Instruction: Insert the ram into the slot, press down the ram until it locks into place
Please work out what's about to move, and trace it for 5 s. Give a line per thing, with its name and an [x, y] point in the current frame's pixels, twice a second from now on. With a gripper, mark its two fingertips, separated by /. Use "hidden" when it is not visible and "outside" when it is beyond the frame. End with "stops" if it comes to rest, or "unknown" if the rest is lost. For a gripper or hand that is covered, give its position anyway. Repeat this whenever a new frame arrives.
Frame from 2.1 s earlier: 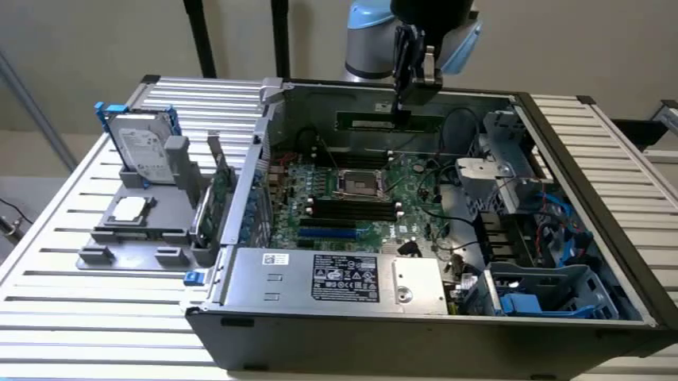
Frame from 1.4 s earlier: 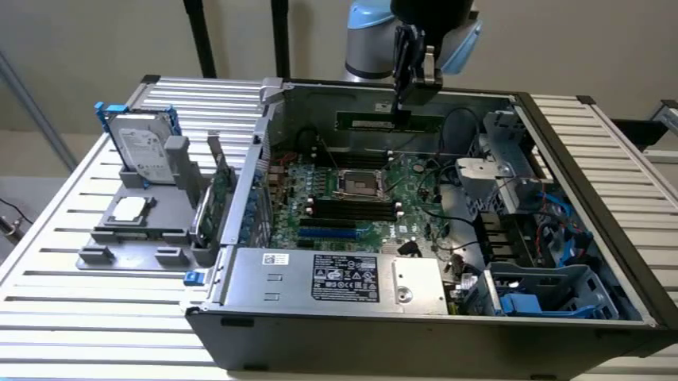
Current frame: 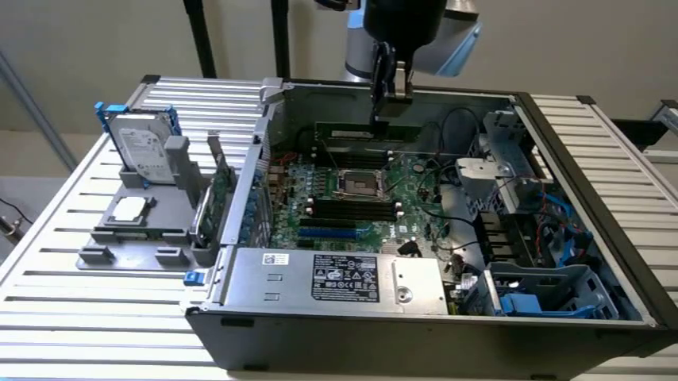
green RAM stick: [368, 132] [359, 137] [357, 141] [358, 146] [361, 151] [360, 155] [360, 159] [359, 163] [359, 167] [359, 171] [358, 175]
gripper: [380, 121]/[380, 122] [368, 125]/[368, 127] [367, 130]/[367, 131] [368, 135]/[368, 136] [371, 140]/[371, 141] [371, 144]/[371, 145] [370, 148]/[370, 149] [369, 152]/[369, 154] [368, 156]/[368, 158] [366, 160]/[367, 162] [366, 164]/[366, 166]

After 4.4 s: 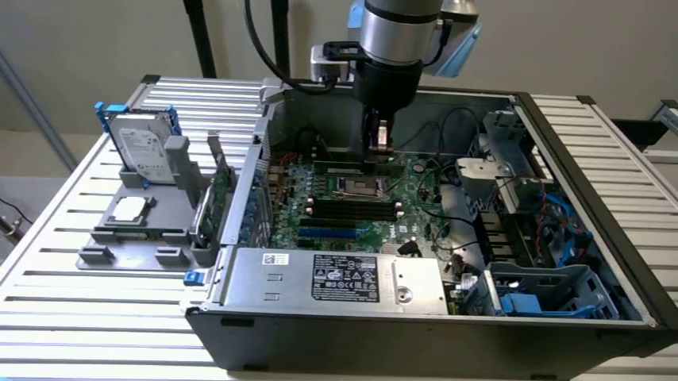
green RAM stick: [359, 170] [358, 174] [357, 178] [356, 183] [356, 187] [356, 191] [356, 195] [356, 198] stops
gripper: [367, 160]/[367, 161] [366, 164]/[366, 165] [365, 168]/[365, 169] [364, 172]/[364, 174] [363, 177]/[363, 178] [363, 181]/[363, 182] [363, 185]/[363, 186] [362, 188]/[362, 189] stops

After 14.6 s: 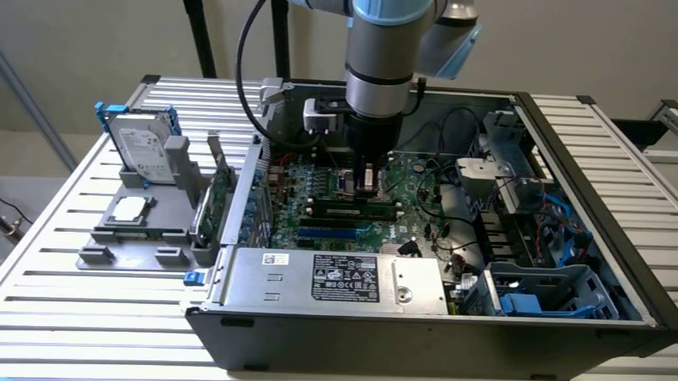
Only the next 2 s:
gripper: [358, 195]/[358, 196] [357, 198]/[357, 198] [359, 191]/[359, 192] [361, 182]/[361, 182] [361, 181]/[361, 181]

